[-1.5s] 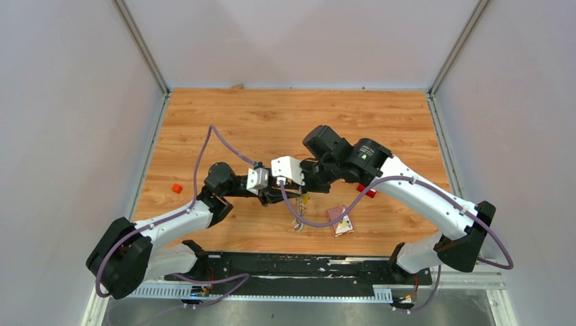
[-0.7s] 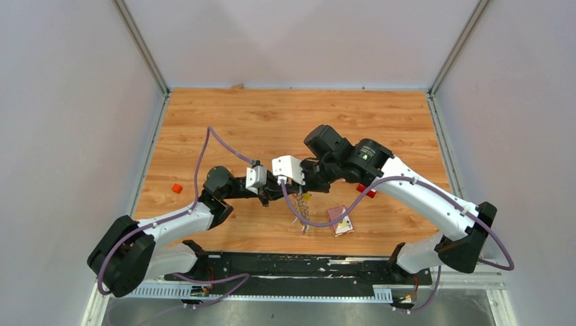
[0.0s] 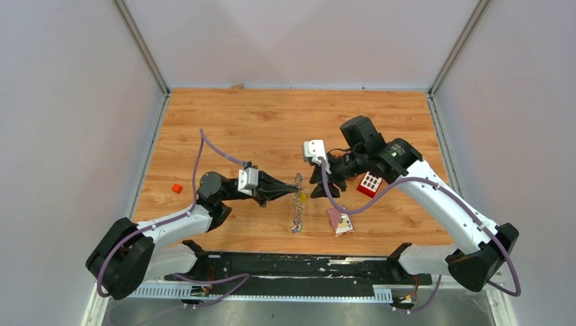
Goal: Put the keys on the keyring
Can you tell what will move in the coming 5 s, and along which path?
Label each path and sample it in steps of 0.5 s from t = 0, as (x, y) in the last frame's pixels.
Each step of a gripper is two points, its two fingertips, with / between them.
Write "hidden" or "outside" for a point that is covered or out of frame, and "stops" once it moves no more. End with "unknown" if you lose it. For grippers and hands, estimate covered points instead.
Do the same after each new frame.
robot's right gripper: (311, 196)/(309, 184) (305, 200)/(303, 189) (302, 194)/(301, 193) (299, 193)/(299, 192) (296, 194)/(296, 193) (299, 191)/(299, 185) (303, 187)/(303, 179) (301, 187)/(300, 184) (299, 187)/(299, 185) (300, 190)/(299, 186) (308, 194)/(306, 186)

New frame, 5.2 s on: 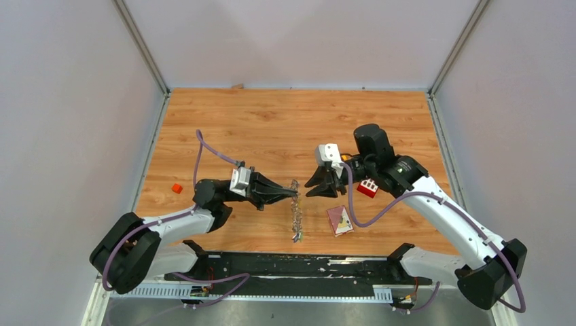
robot's right gripper: (305, 195)/(304, 188) (300, 200)/(299, 194) (299, 201)/(297, 196) (298, 201)/(297, 198) (299, 196)/(299, 195) (302, 191)/(302, 190) (304, 201)/(303, 194) (302, 197)/(300, 191) stops

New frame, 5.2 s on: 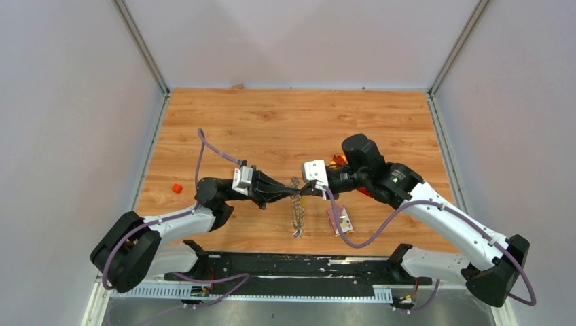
robot's left gripper: (298, 190)/(298, 190) (303, 186)/(303, 186) (302, 187)/(302, 187) (302, 189)/(302, 189) (301, 193)/(301, 193) (300, 193)/(300, 193) (299, 193)/(299, 193) (300, 194)/(300, 194) (299, 196)/(299, 196) (298, 202)/(298, 202) (298, 205)/(298, 205)

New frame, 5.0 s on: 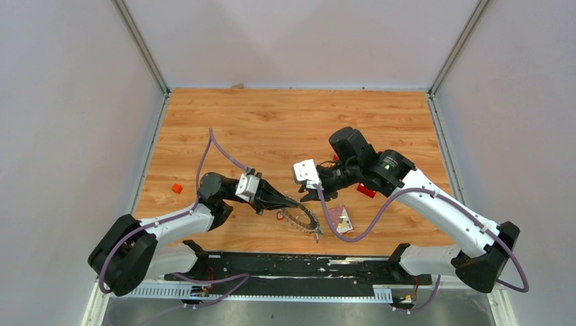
robot's left gripper: (298, 205)/(298, 205) (298, 205)/(298, 205) (298, 206)/(298, 206) (301, 194)/(301, 197) (302, 187)/(302, 187) (302, 186)/(302, 186) (299, 189)/(299, 189) (298, 193)/(298, 193) stops
robot's right gripper: (300, 200)/(298, 193) (299, 202)/(298, 197) (300, 202)/(300, 201) (302, 193)/(302, 193) (303, 187)/(302, 186) (302, 185)/(302, 184) (306, 185)/(305, 172) (306, 192)/(305, 182) (302, 195)/(301, 186) (301, 195)/(300, 187) (299, 195)/(299, 193)

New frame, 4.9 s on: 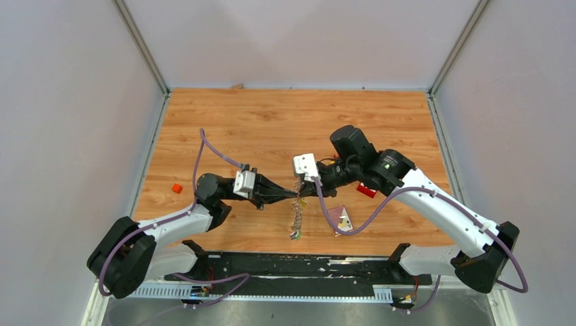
robot's left gripper: (297, 195)/(297, 195) (299, 189)/(299, 192) (300, 184)/(300, 189) (300, 182)/(300, 190) (299, 186)/(299, 192) stops
robot's right gripper: (299, 195)/(299, 193) (301, 193)/(301, 192) (303, 190)/(303, 189) (303, 188)/(303, 187) (302, 188)/(302, 188) (301, 189)/(301, 188) (302, 188)/(302, 187) (302, 190)/(300, 181) (309, 190)/(309, 175) (303, 196)/(302, 188) (301, 193)/(301, 192)

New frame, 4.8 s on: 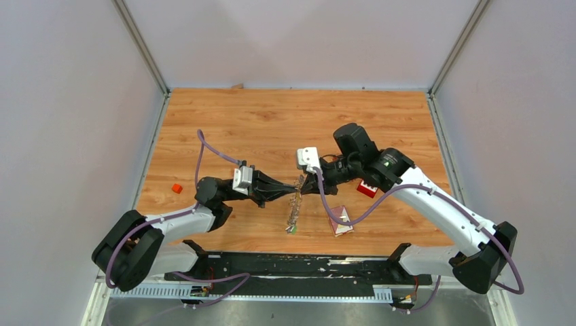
robot's right gripper: (301, 192)/(301, 191) (300, 193)/(300, 192) (302, 194)/(301, 190) (299, 195)/(298, 189) (298, 193)/(298, 191) (299, 190)/(299, 189) (301, 189)/(301, 189) (301, 190)/(301, 185) (301, 188)/(300, 178) (307, 199)/(306, 191) (304, 198)/(304, 192)

